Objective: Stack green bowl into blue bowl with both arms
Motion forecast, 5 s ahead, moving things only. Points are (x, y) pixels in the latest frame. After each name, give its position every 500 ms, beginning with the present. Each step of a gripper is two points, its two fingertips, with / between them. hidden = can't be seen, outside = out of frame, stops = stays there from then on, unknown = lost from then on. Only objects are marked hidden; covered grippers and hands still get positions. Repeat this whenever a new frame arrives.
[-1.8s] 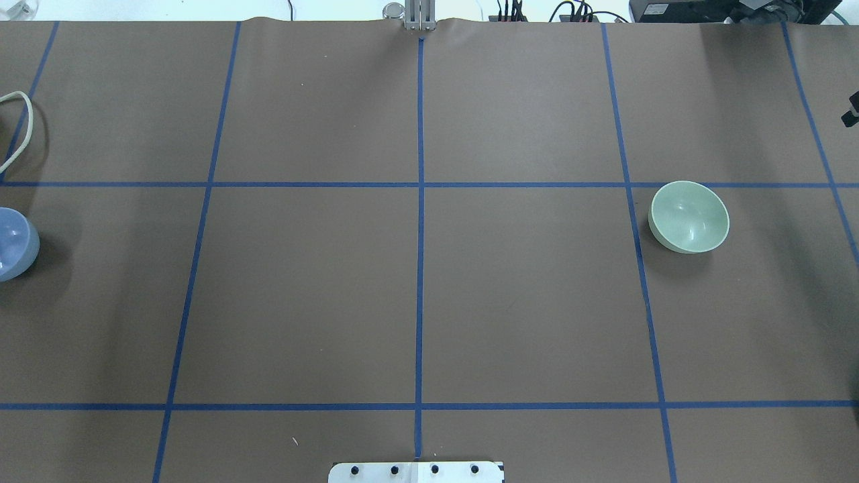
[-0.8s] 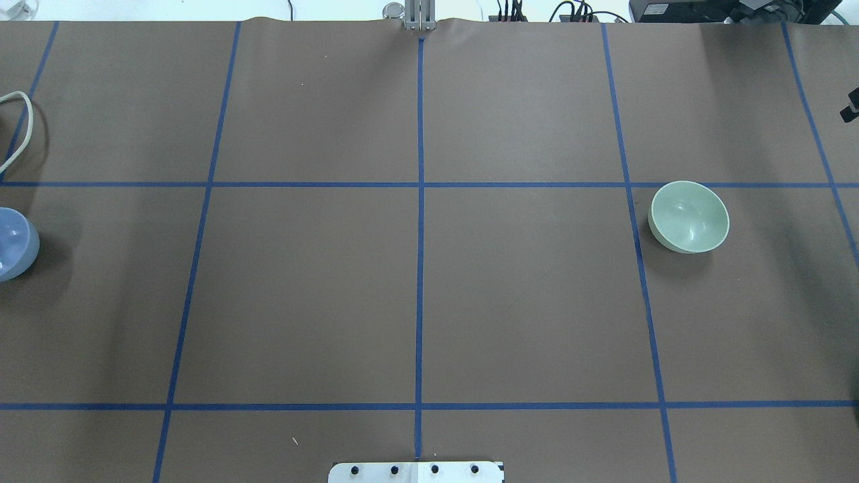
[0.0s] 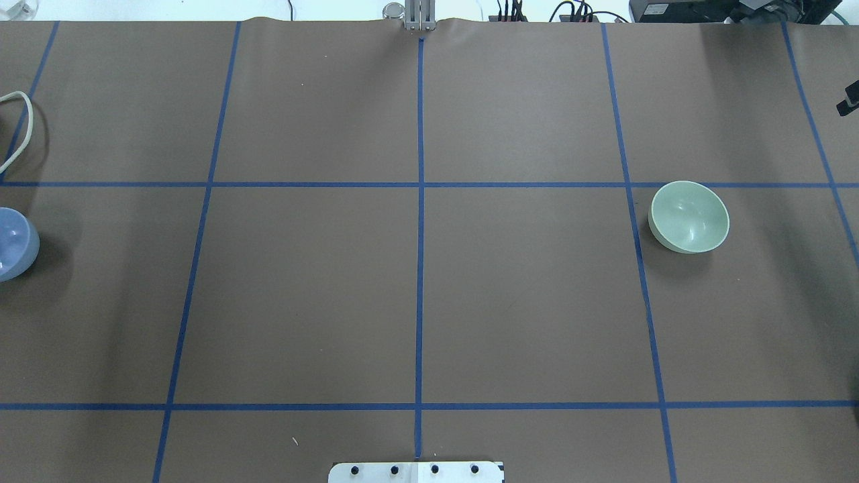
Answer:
robot's right gripper: (841, 111)/outside (810, 119)/(856, 115) (756, 143)/(801, 143) (734, 152)/(777, 155) (719, 179)/(762, 181) (717, 191)/(760, 193) (706, 198)/(749, 199) (704, 200)/(746, 201) (701, 206)/(736, 206) (706, 211)/(723, 210) (711, 211)/(714, 211)

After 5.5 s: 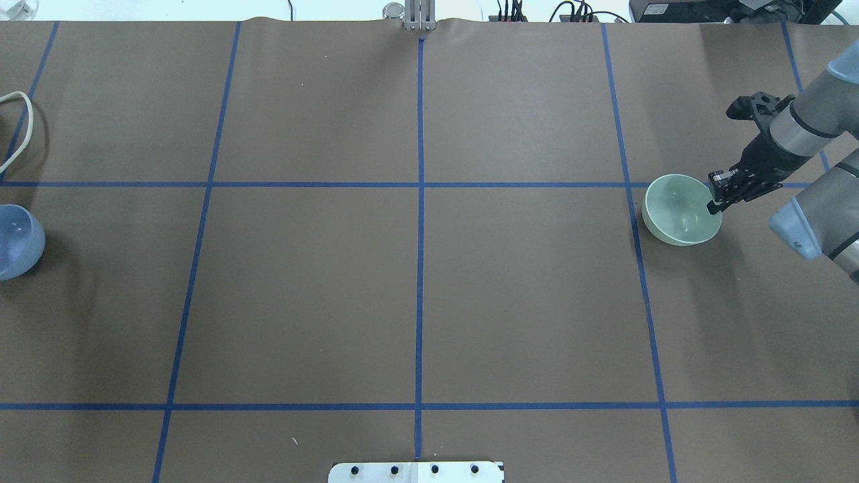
green bowl: (682, 211) (675, 207) (668, 202) (651, 190) (603, 167) (558, 160) (537, 157) (533, 153) stops
blue bowl: (7, 241) (26, 237) (47, 229) (90, 212) (204, 205) (328, 231) (394, 247) (411, 244) (415, 244) (420, 252) (422, 260)
robot's left gripper: outside outside (16, 225)/(18, 226) (51, 208)/(53, 208) (175, 204)/(177, 204) (299, 236)/(302, 236) (375, 250)/(378, 250) (384, 243)/(387, 243) (378, 245)/(380, 245) (382, 252)/(384, 252) (385, 258)/(389, 258)
robot's right gripper: (711, 211)/(713, 211) (705, 207)/(707, 207) (699, 205)/(701, 205) (683, 195)/(685, 196) (633, 170)/(635, 170) (584, 165)/(586, 166) (566, 163)/(568, 163) (562, 159)/(565, 160) stops

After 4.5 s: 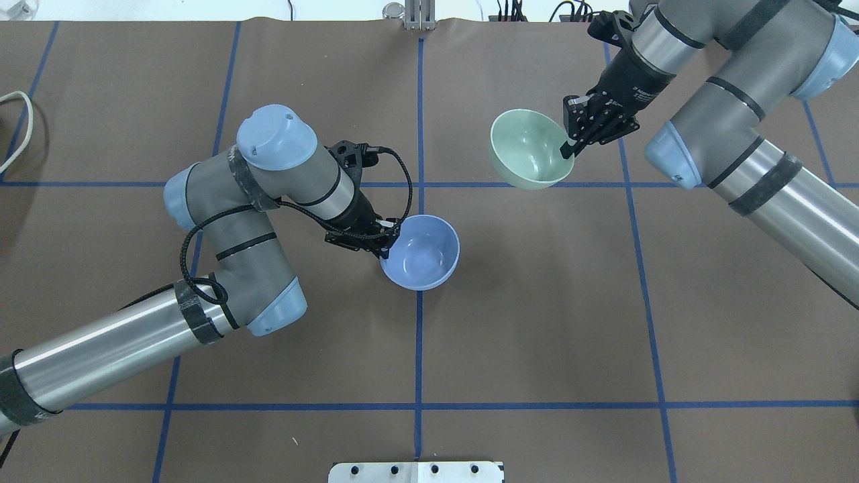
green bowl: (532, 149) (533, 148) (531, 145) (476, 166) (434, 198) (428, 231) (432, 250) (432, 256) (433, 260) stops
robot's left gripper: (382, 252)/(385, 252) (385, 258)/(389, 258) (370, 257)/(406, 256) (276, 207)/(323, 201) (154, 185)/(197, 190) (127, 190)/(169, 197) (126, 190)/(168, 198) (125, 190)/(167, 198) (125, 190)/(167, 198) (78, 180)/(119, 190) outside/(22, 165)
robot's right gripper: (563, 157)/(565, 157) (564, 155)/(566, 156) (563, 154)/(566, 154) (514, 169)/(517, 169) (465, 200)/(468, 200) (466, 238)/(469, 238) (470, 254)/(473, 254) (468, 257)/(471, 257) (470, 261)/(473, 261) stops

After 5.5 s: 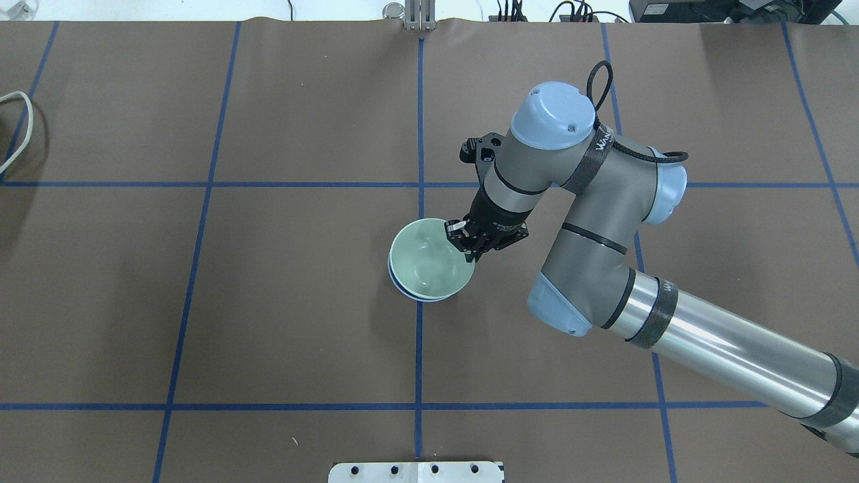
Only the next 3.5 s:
robot's right gripper: (469, 260)/(472, 260) (470, 253)/(473, 253) (467, 255)/(470, 255) (462, 255)/(468, 255) (456, 235)/(495, 235) (566, 139)/(613, 143) (735, 89)/(780, 86) (846, 88)/outside

